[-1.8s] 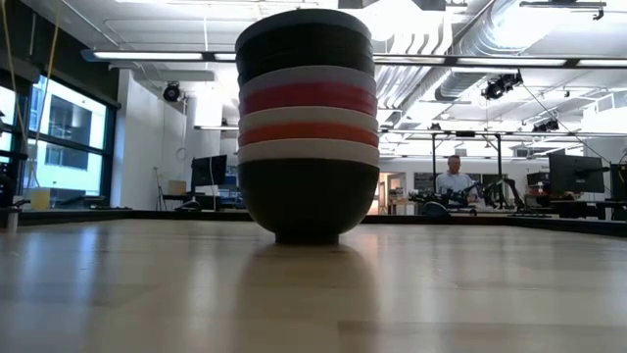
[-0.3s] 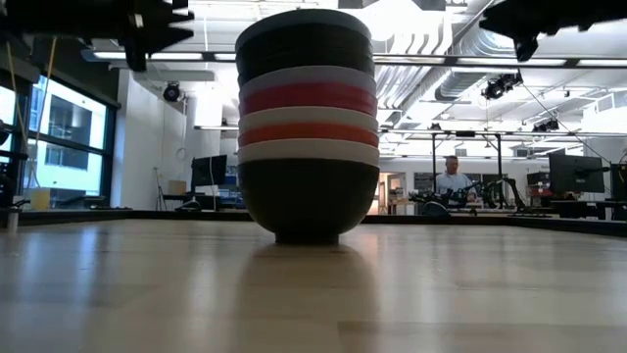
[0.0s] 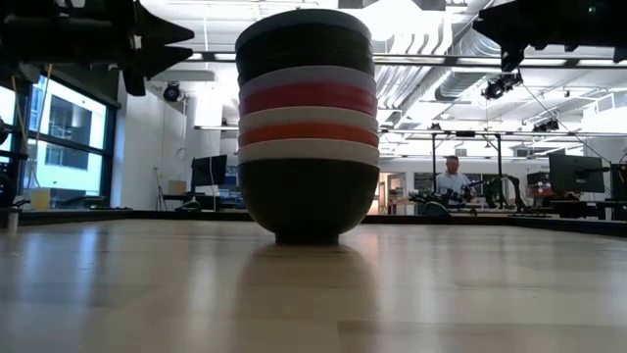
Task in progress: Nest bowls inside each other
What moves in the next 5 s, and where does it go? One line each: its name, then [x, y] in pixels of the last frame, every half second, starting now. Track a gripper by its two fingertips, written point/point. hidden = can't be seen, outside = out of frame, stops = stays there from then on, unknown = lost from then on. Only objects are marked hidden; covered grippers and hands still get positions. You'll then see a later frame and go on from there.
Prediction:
robot's left gripper: [194, 51]/[195, 36] [203, 63]/[204, 52] [186, 46]/[182, 37] [174, 32]/[170, 24] [168, 41]/[162, 31] [157, 50]/[148, 40] [153, 30]/[142, 20] [152, 17]/[139, 5] [158, 65]/[145, 61] [159, 68]/[146, 64] [166, 78]/[160, 73]
robot's right gripper: [476, 18]/[471, 26] [479, 27]/[471, 34] [490, 8]/[479, 15] [495, 4]/[483, 10] outside/[492, 5] [504, 8]/[492, 14] [503, 9]/[491, 14] [502, 18]/[490, 23] [501, 28]/[489, 34] [503, 25]/[491, 31] [475, 46]/[468, 54]

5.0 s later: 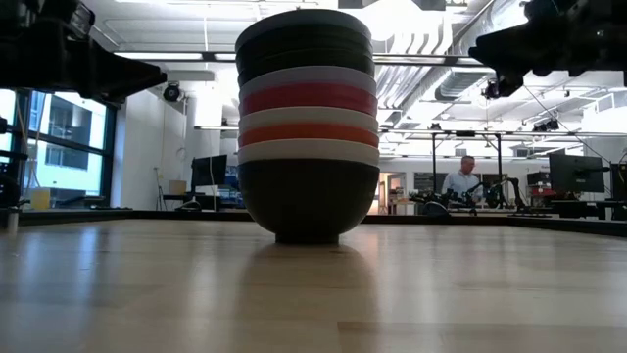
robot's left gripper: [166, 78]/[160, 73] [167, 78]/[160, 73] [166, 78]/[160, 73] [166, 78]/[160, 73] [166, 77]/[160, 73] [166, 78]/[160, 73] [165, 75]/[157, 70] [157, 59]/[141, 50] [158, 60]/[143, 49] [159, 63]/[145, 51] [160, 67]/[147, 57]
robot's right gripper: [475, 46]/[468, 54] [466, 58]/[461, 65] [490, 2]/[484, 9] outside outside/[501, 6] [502, 17]/[497, 24] [494, 50]/[488, 56] [505, 69]/[496, 75] [510, 77]/[500, 82] [525, 70]/[512, 74] [504, 81]/[495, 84]

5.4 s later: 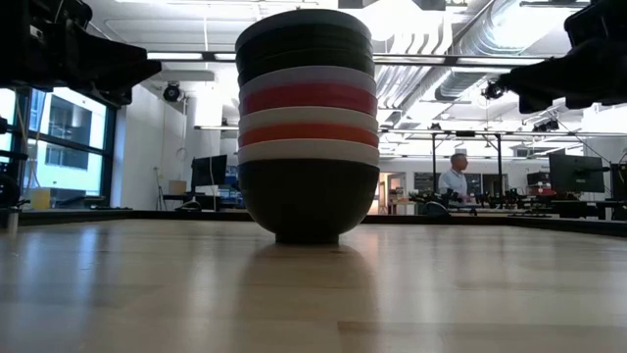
robot's right gripper: [508, 79]/[499, 83] [498, 60]/[491, 66] [503, 77]/[494, 83] [511, 72]/[500, 78] [511, 75]/[501, 82] stops

